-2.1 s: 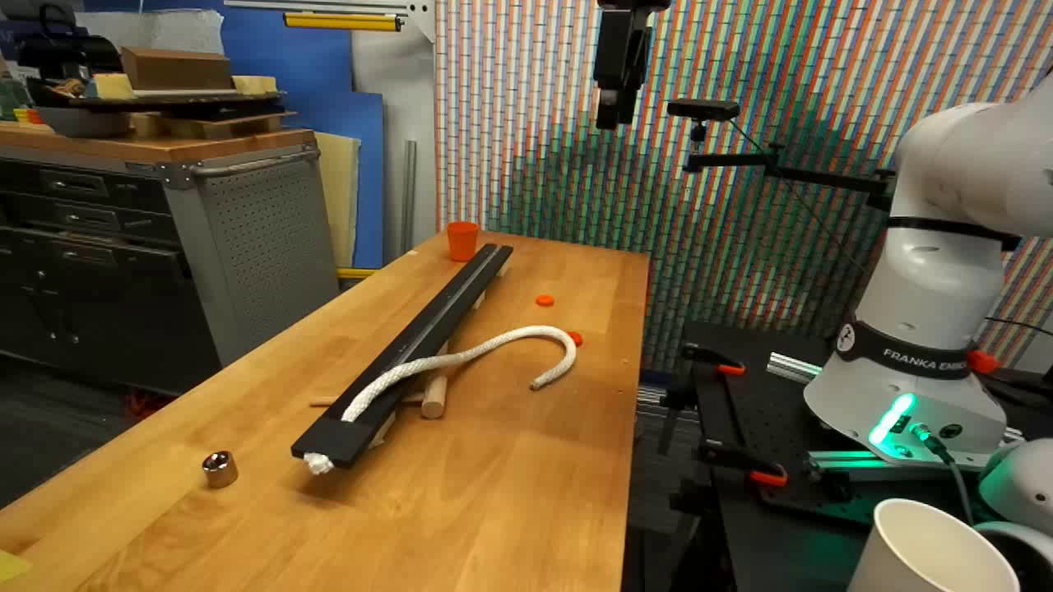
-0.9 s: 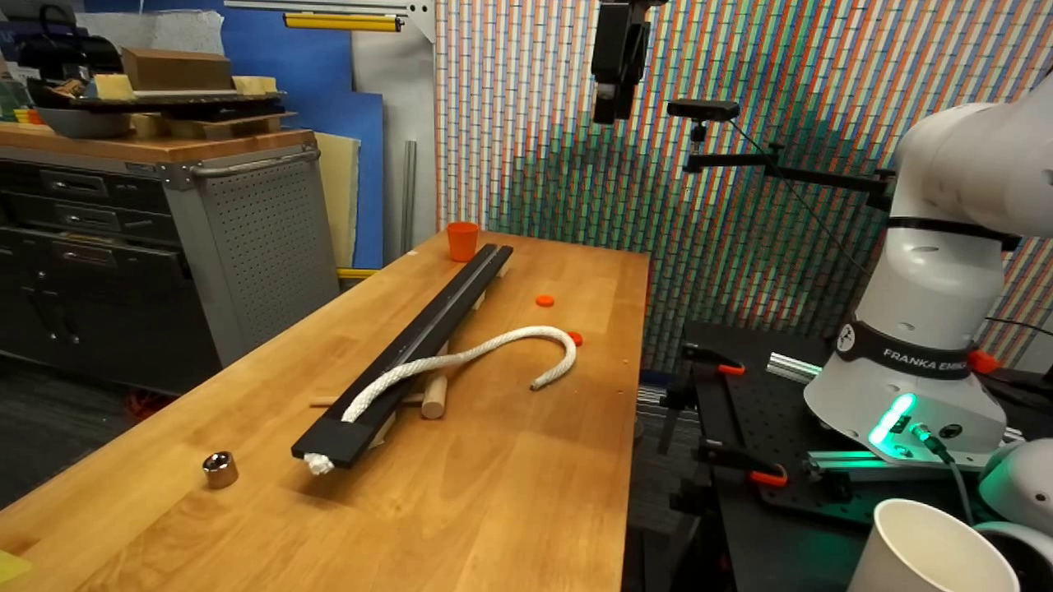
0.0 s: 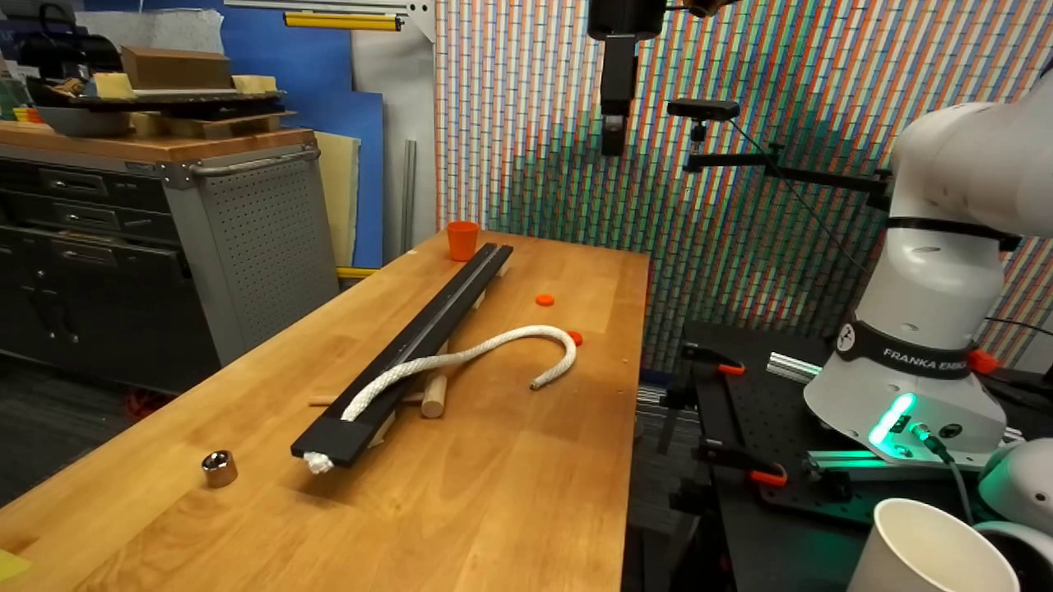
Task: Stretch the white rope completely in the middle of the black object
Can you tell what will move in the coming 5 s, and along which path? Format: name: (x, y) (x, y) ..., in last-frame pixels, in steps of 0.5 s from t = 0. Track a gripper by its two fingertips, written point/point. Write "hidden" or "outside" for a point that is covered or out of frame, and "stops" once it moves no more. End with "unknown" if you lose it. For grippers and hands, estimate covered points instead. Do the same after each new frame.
gripper: (615, 150)/(611, 156) (597, 205)/(619, 219) (578, 275)/(616, 300) (561, 326)/(601, 356) (547, 355)/(589, 388) (535, 367)/(572, 401) (520, 377)/(550, 410) (517, 376)/(528, 390) (521, 372)/(528, 380) (541, 369)/(545, 373) (543, 337)/(544, 341)

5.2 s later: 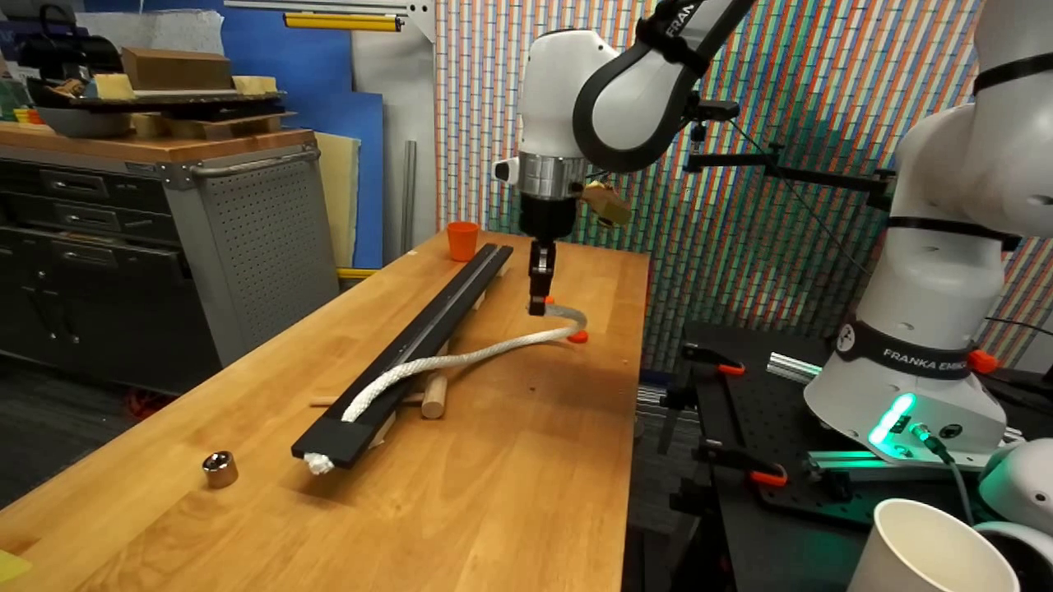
white rope: (462, 357) (468, 357) (468, 357) (466, 357) (462, 356) (457, 356) (450, 353) (443, 349) (435, 342) (426, 334) (428, 334)
gripper: (537, 312)/(537, 315) (551, 289)/(549, 291) (551, 293)/(550, 296) (526, 286)/(524, 289) (514, 278)/(510, 281) (507, 270)/(502, 273) (511, 250)/(507, 252) (515, 236)/(510, 239) (513, 225)/(509, 227) (517, 213)/(512, 215) (507, 222)/(502, 223)

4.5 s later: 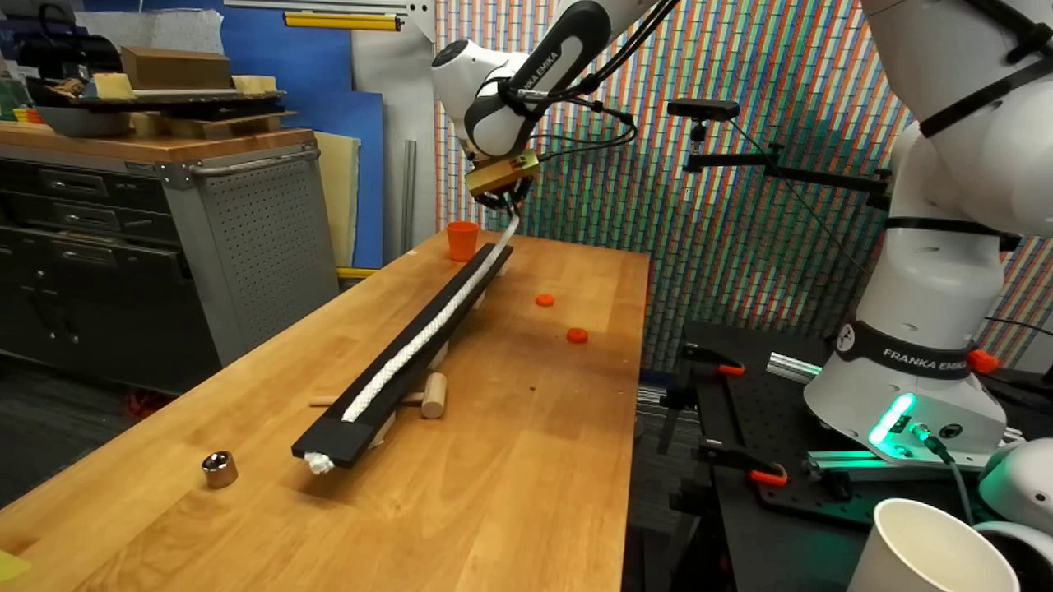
gripper: (517, 214)/(512, 216) (508, 221)/(503, 223) (496, 218)/(492, 220) (497, 218)/(493, 219) (496, 221)/(492, 222) (497, 223)/(493, 224) (493, 223)/(488, 223) (497, 224)/(493, 224) (506, 231)/(502, 231) (512, 240)/(508, 240) (507, 241)/(503, 241)

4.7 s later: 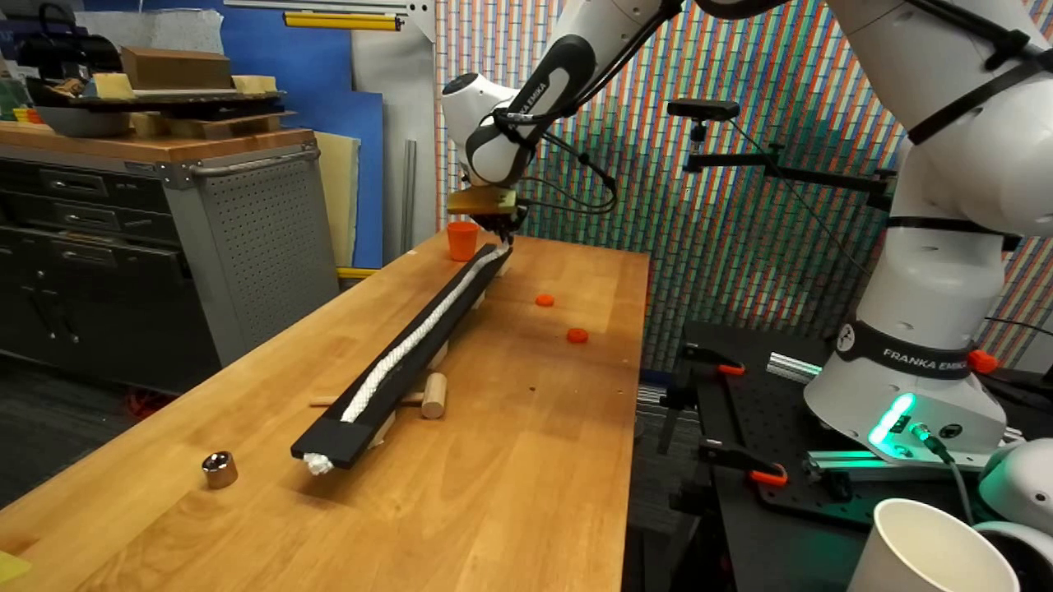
gripper: (510, 241)/(506, 242) (507, 241)/(502, 241) (506, 245)/(502, 245) (503, 244)/(499, 243) (501, 245)/(497, 245) (501, 245)/(496, 244) (508, 244)/(486, 239) (487, 239)/(450, 231) (466, 231)/(424, 228) (474, 237)/(433, 240) (498, 250)/(462, 257)

